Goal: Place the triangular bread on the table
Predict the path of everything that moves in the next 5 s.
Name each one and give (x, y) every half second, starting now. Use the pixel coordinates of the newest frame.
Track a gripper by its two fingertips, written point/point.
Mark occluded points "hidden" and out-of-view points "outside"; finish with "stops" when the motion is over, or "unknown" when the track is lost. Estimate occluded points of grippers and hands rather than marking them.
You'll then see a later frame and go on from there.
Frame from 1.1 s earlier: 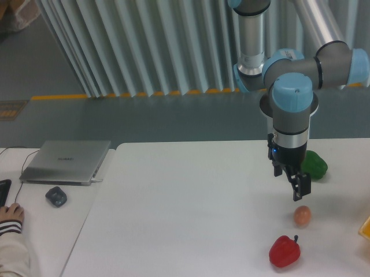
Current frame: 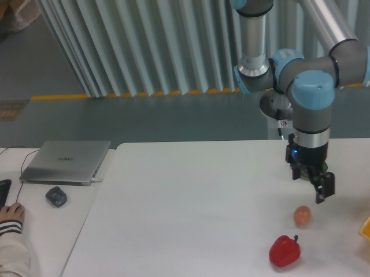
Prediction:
gripper: (318, 201)/(297, 179) (348, 199)/(326, 177) outside/(357, 165) outside outside outside outside outside outside outside outside

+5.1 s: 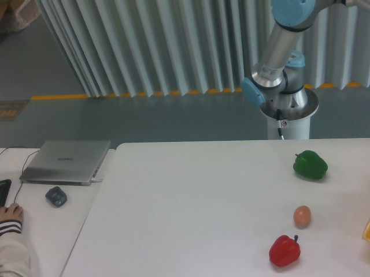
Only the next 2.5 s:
triangular bread: hidden (369, 179) (353, 181) (346, 186) (338, 193) (322, 196)
gripper: outside outside (358, 182)/(350, 173) (353, 186)/(344, 178) (348, 189)/(339, 180) (335, 194)/(326, 185)

